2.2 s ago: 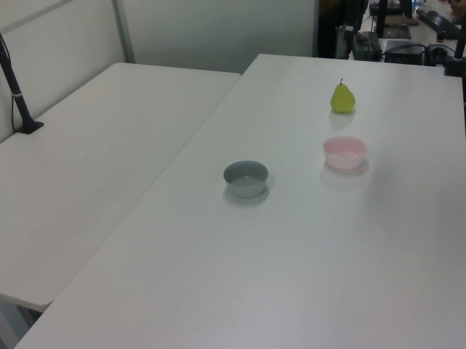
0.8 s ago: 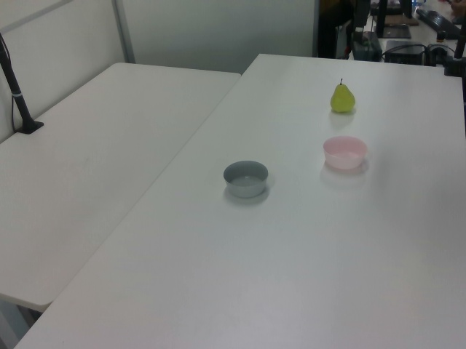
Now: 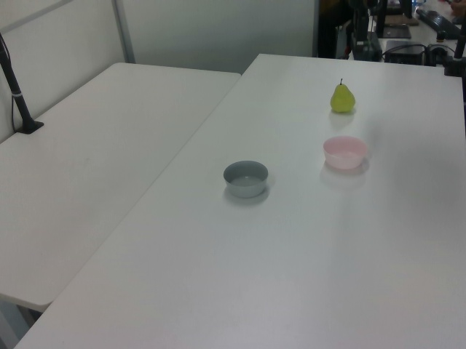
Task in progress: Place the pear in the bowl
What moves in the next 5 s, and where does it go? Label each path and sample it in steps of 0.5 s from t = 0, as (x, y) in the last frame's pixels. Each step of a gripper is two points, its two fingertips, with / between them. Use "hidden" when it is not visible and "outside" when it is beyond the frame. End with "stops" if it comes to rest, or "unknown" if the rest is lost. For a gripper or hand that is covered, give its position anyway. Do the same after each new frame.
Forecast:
green pear: (342, 100) (342, 100) (342, 100) (342, 100) (342, 100) (342, 100) (342, 99) (345, 80) (351, 63) (358, 48) (354, 73)
gripper: (357, 38)/(358, 52) (362, 51)/(362, 64) (354, 66)/(352, 79) (347, 76)/(344, 89) (343, 84)/(340, 97) (343, 94)/(341, 103) (342, 94)/(341, 103) (346, 75)/(345, 85) (352, 52)/(352, 60) (356, 42)/(356, 51) (355, 57)/(356, 64)

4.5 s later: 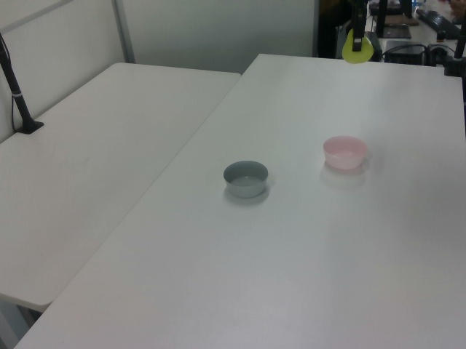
green pear: (358, 48) (354, 75) (350, 103) (341, 129) (341, 142) (345, 145) (349, 148) stops
gripper: (356, 42)/(356, 51) (355, 60)/(355, 67) (349, 98)/(350, 107) (338, 124)/(338, 134) (340, 135)/(340, 145) (342, 137)/(342, 148) (344, 124)/(345, 140) (347, 86)/(347, 100) (353, 50)/(351, 64) (353, 39)/(347, 50) (353, 37)/(347, 48)

